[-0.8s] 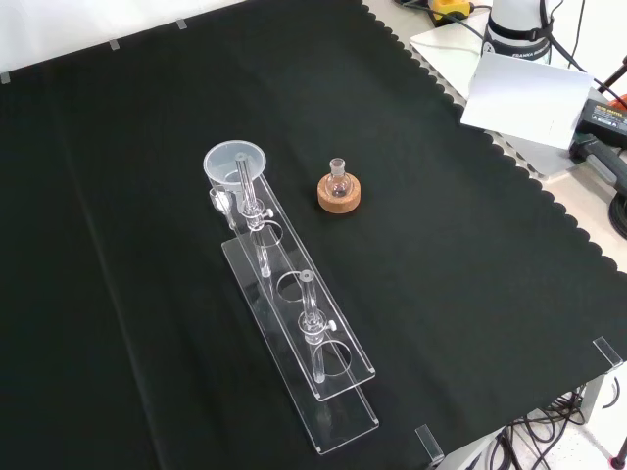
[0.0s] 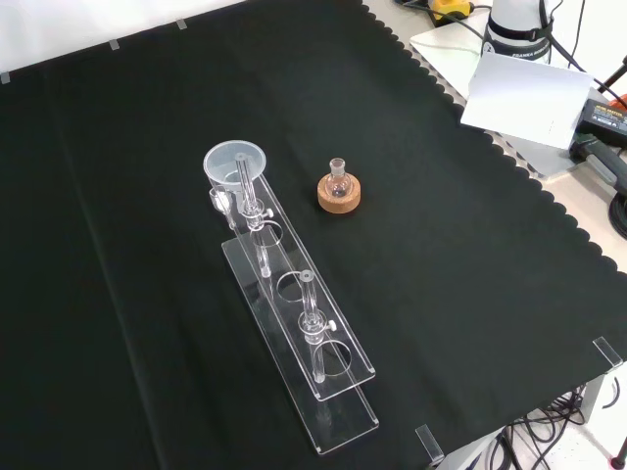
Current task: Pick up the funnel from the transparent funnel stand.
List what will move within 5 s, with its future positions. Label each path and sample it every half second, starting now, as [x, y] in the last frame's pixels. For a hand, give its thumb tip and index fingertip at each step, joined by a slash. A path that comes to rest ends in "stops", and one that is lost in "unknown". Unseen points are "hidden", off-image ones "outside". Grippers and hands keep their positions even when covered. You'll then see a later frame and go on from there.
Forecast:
five-fingered robot hand: outside outside outside outside [293, 89]/[201, 83] [293, 120]/[190, 118] [297, 138]/[194, 143] [299, 158]/[197, 167] [295, 163]/[197, 177] [292, 167]/[197, 184] [288, 171]/[197, 188]

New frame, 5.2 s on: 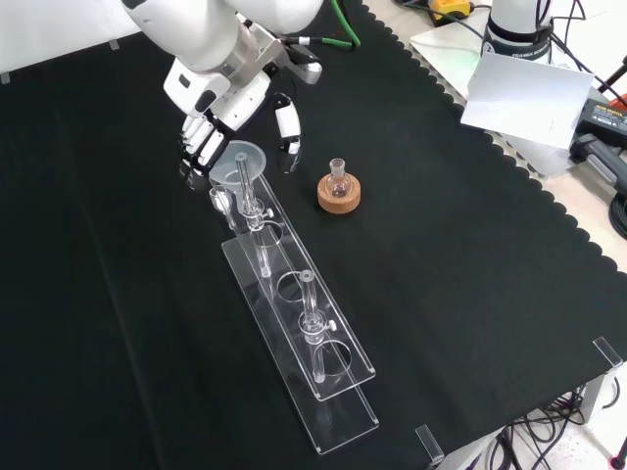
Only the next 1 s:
translucent plastic funnel: [237, 173] [251, 166] [250, 138]
five-fingered robot hand: [286, 172]/[197, 189] [280, 170]/[209, 180] [277, 150]/[207, 147]

